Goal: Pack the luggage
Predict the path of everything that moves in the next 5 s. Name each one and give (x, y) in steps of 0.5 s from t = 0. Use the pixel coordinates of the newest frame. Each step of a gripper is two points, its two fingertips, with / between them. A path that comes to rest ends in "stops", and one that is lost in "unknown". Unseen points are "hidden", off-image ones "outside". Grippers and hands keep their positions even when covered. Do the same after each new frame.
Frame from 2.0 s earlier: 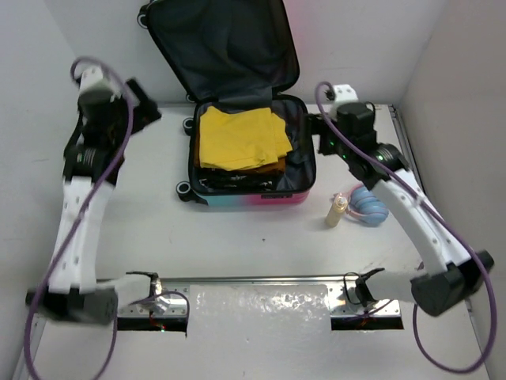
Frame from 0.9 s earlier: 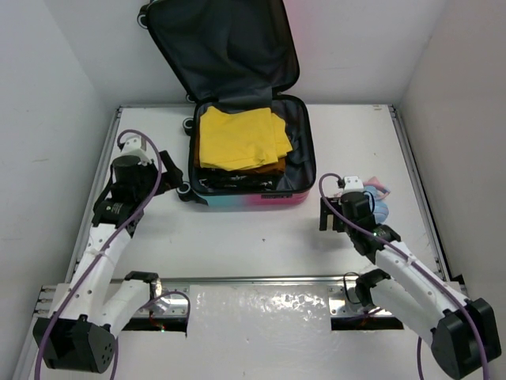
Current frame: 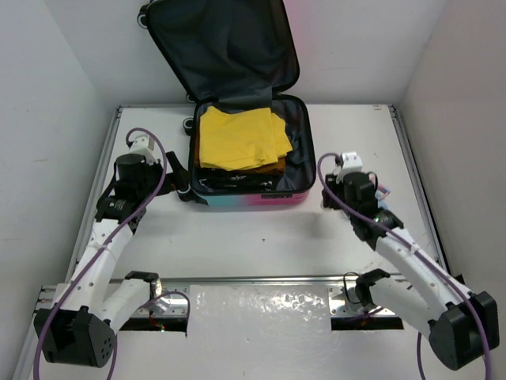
small clear bottle: (330, 199) (300, 153) (295, 151) (291, 150) (289, 150) (289, 150) (289, 150) hidden (289, 150) hidden hidden
pink and blue headphones: (365, 203) (365, 203) (365, 203) (365, 203) (365, 203) (363, 202) (354, 188) (309, 154) (288, 156) (288, 167) (287, 167)
robot's right gripper: (323, 191)/(335, 190) (294, 146)/(305, 144) (280, 144)/(303, 138) (303, 139)/(331, 133) (341, 210)/(359, 207) (341, 207)/(351, 205) (338, 200)/(339, 200) (285, 167)/(286, 167) (252, 180)/(276, 166) (271, 134)/(272, 133) (271, 158)/(272, 158)

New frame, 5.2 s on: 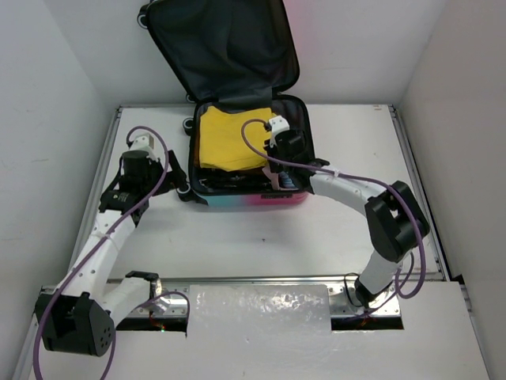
small clear bottle: hidden (289, 150) (289, 150) (287, 140) (286, 138) (286, 140) (286, 141) (290, 146) (296, 154) hidden hidden
pink and blue headphones: (286, 167) (288, 167) (288, 168) (292, 155) (294, 153) (294, 155) (294, 156) (299, 163) (305, 173) hidden hidden
pink and turquoise suitcase: (239, 103) (239, 103) (239, 103) (230, 101) (227, 101) (227, 102) (226, 103) (238, 112) (263, 132) (272, 152) (277, 162)
robot's left gripper: (156, 182)/(184, 174) (157, 109)/(184, 95) (166, 112)/(189, 98) (168, 136)/(192, 122) (136, 118)/(160, 99) (138, 71)/(158, 61) (158, 69)/(168, 66) (169, 78)/(170, 77) (200, 132)/(217, 136) (211, 197)/(235, 202) (171, 128)/(201, 113)
robot's right gripper: (270, 159)/(273, 157) (286, 111)/(317, 105) (304, 147)/(318, 147) (308, 146)/(311, 146) (304, 131)/(310, 131) (300, 105)/(324, 106) (300, 95)/(327, 94) (303, 133)/(330, 132) (347, 141)/(381, 147) (335, 148)/(368, 150) (349, 178)/(382, 186)

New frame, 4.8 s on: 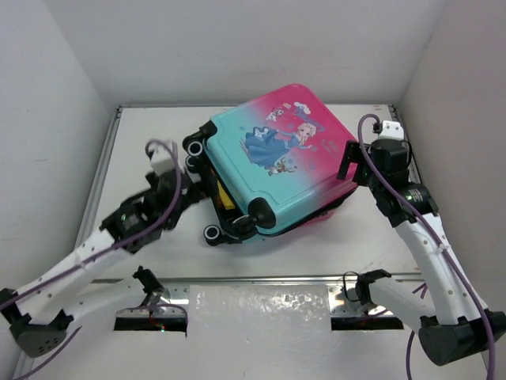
pink and turquoise suitcase: (277, 162) (274, 162) (265, 161) (256, 161) (260, 164) (274, 166) (266, 162) (257, 157) (256, 155) (260, 156) (260, 156)
robot's left gripper: (185, 183)/(216, 175) (176, 91)/(199, 81) (203, 122)/(217, 114) (198, 133)/(209, 124) (188, 172)/(206, 161) (193, 159)/(222, 150) (173, 110)/(195, 99) (184, 160)/(198, 144) (171, 176)/(188, 157) (171, 179)/(189, 162) (189, 166)/(196, 161)
robot's right gripper: (342, 165)/(375, 170) (334, 204)/(363, 212) (290, 212)/(317, 209) (301, 221)/(326, 223) (319, 147)/(343, 144) (373, 83)/(406, 94) (347, 205)/(377, 214) (320, 187)/(345, 188) (323, 131)/(351, 130) (305, 157)/(335, 151) (302, 193)/(327, 182)

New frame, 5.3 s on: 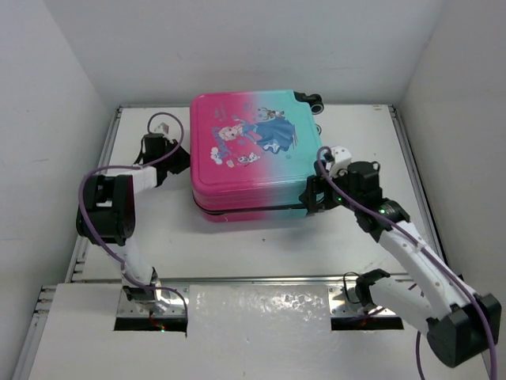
pink and turquoise suitcase: (260, 156) (262, 154) (262, 153) (265, 151) (269, 145) (273, 129) (271, 120) (250, 120) (218, 121) (198, 123) (198, 123)
robot's left gripper: (195, 163)/(197, 161) (196, 160)/(198, 159) (197, 160)/(199, 159) (199, 162)/(201, 160) (201, 158)/(203, 157) (207, 139)/(209, 137) (207, 134)/(209, 133) (169, 133)/(189, 118) (172, 112)/(203, 99) (195, 179)/(224, 170) (213, 177)/(241, 165)
robot's right gripper: (299, 197)/(323, 187) (286, 219)/(308, 209) (282, 210)/(287, 208) (316, 204)/(317, 203) (330, 191)/(331, 191) (334, 164)/(335, 164) (329, 136)/(330, 136) (314, 136)/(314, 136) (244, 173)/(245, 173) (230, 178)/(230, 177) (229, 178)/(229, 178)

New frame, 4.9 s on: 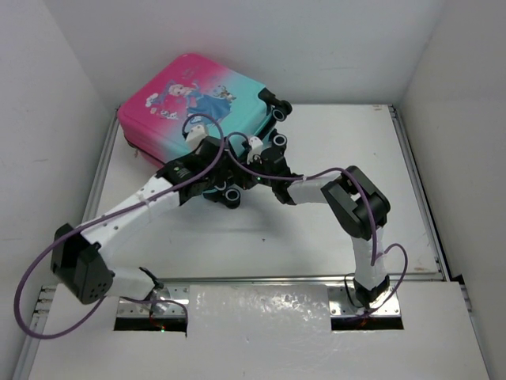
robot's left gripper: (210, 177)/(238, 164) (216, 181)/(233, 171) (215, 179)/(234, 171) (204, 179)/(223, 171) (197, 178)/(211, 173) (166, 184)/(194, 172) (174, 177)/(200, 161) (182, 180)/(210, 170) (187, 183)/(215, 175) (205, 176)/(235, 169) (185, 161)/(215, 147)
robot's right gripper: (229, 178)/(230, 178) (230, 177)/(231, 176) (231, 175)/(232, 175) (241, 161)/(241, 160) (269, 124)/(271, 124) (300, 120)/(320, 122) (278, 96)/(292, 87) (266, 108)/(279, 97) (273, 85)/(284, 76) (268, 127)/(285, 119) (251, 151)/(263, 128)

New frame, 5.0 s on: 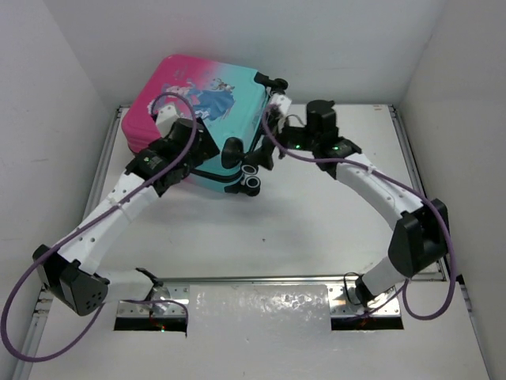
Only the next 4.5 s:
pink and turquoise suitcase: (200, 123) (200, 123) (198, 124) (187, 138) (187, 138) (187, 137) (203, 136) (234, 136) (242, 135) (239, 133)
robot's left gripper: (181, 160)/(210, 145) (157, 168)/(188, 156) (160, 176)/(191, 167) (110, 168)/(145, 151) (129, 145)/(160, 127) (102, 163)/(123, 139) (117, 177)/(135, 154) (163, 146)/(184, 132) (150, 133)/(175, 117) (156, 162)/(183, 152)
robot's right gripper: (248, 156)/(259, 132) (241, 179)/(250, 164) (230, 167)/(239, 153) (155, 207)/(176, 184) (245, 152)/(272, 139) (255, 143)/(271, 131) (264, 144)/(274, 139) (288, 177)/(300, 174) (281, 169)/(294, 163) (283, 165)/(296, 159)

